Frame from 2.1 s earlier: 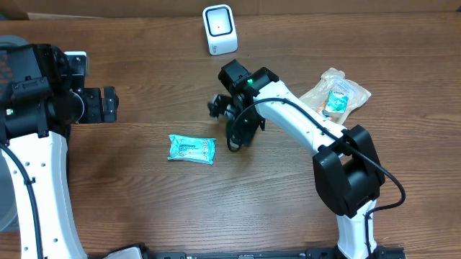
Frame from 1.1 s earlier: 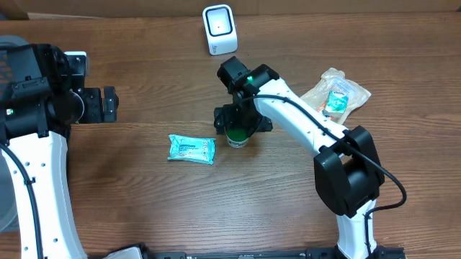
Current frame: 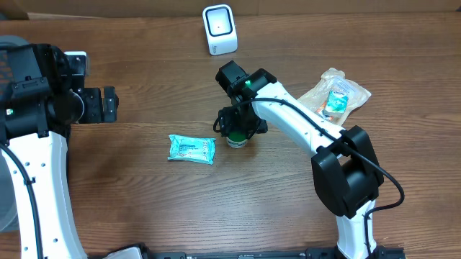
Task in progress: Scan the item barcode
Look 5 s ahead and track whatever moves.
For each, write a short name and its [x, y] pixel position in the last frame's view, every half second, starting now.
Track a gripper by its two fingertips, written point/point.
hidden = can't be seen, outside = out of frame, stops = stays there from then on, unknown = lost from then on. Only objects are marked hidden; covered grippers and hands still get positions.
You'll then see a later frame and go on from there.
green-lidded jar: [238, 135] [238, 134] [235, 132] [229, 126] [231, 97] [238, 88] [227, 97] [225, 33] [227, 6] [229, 13] [223, 34]
robot's right gripper: [226, 134]/[251, 131] [226, 133]/[250, 130] [227, 133]/[250, 130] [225, 134]/[244, 132] [238, 89]/[244, 90] [246, 83]/[248, 84] [222, 110]/[237, 100] [221, 41]/[237, 24] [229, 24]/[240, 9] [229, 27]/[235, 12] [223, 41]/[230, 25]

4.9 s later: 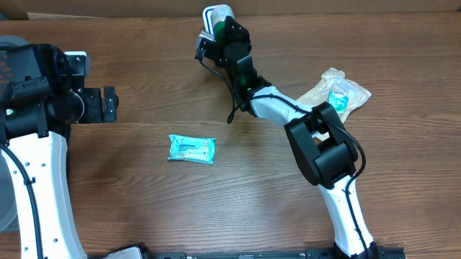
green-lidded jar: [224, 21] [220, 87] [218, 126] hidden hidden [320, 116] stops
clear and beige plastic pouch: [330, 106] [330, 106] [330, 106] [330, 106] [340, 109] [349, 114] stops
small teal tissue pack: [336, 101] [336, 101] [336, 101] hidden hidden hidden hidden [357, 113] stops
robot's right gripper: [222, 35]/[229, 20] [201, 64]/[217, 46] [234, 147]/[251, 136] [271, 104]/[290, 100] [305, 109]/[325, 109] [306, 121]/[339, 120] [291, 94]/[325, 98] [234, 126]/[256, 125] [222, 141]/[242, 144] [222, 146]/[239, 150] [214, 147]/[231, 151]

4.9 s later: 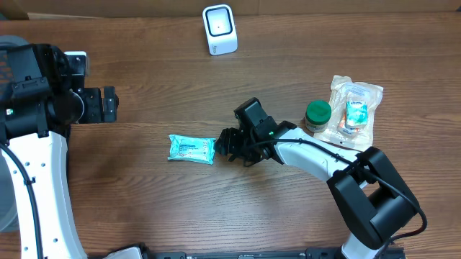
teal wipes packet: [192, 149] [189, 149] [184, 150] [192, 156] [232, 149] [269, 137] [263, 142] [257, 148] [256, 149] [255, 147] [251, 135]
robot's right gripper: [216, 149]/[233, 152] [206, 149]/[219, 153] [201, 155]/[202, 156] [212, 161]/[212, 161] [244, 147]/[244, 147] [277, 127]/[277, 127] [254, 143]/[255, 143] [222, 155]/[243, 147] [266, 125]/[286, 126] [267, 143]/[276, 143] [260, 150]/[262, 150]

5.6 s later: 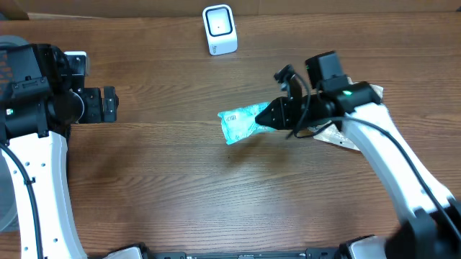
teal wipes packet: [246, 122] [257, 115] [229, 59] [226, 30] [227, 14] [235, 16] [230, 17] [187, 23] [230, 120] [303, 138] [307, 147]
robot's right gripper: [259, 120]/[260, 120] [270, 116]/[272, 116] [243, 61]/[245, 60] [230, 22]/[231, 21] [226, 17]/[227, 15] [235, 18]/[235, 17] [231, 19]/[231, 18] [192, 25]/[192, 24] [250, 114]/[251, 114] [314, 137]/[315, 138] [306, 139]/[337, 151]

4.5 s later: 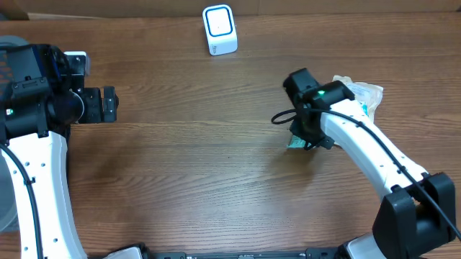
teal wipes packet: [303, 138] [307, 147] stops
robot's left gripper: [68, 102]/[112, 101] [68, 102]/[112, 101] [68, 102]/[112, 101] [68, 102]/[112, 101] [68, 102]/[112, 101] [68, 102]/[112, 101] [68, 102]/[112, 101] [68, 102]/[112, 101] [68, 102]/[112, 101] [82, 121]/[130, 126] [109, 139]/[153, 145]
robot's right gripper: [314, 137]/[315, 138] [306, 139]/[337, 151] [315, 129]/[361, 141] [363, 163]/[413, 173] [376, 139]/[421, 150] [325, 145]/[359, 143] [323, 146]/[356, 144] stops

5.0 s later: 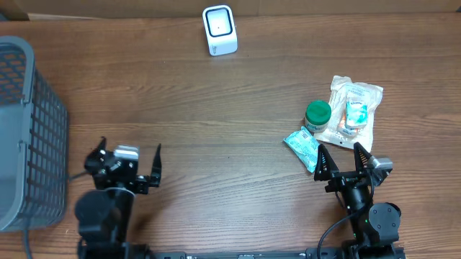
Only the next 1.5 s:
robot's left gripper: [109, 139]/[153, 145] [125, 148]/[164, 156] stops

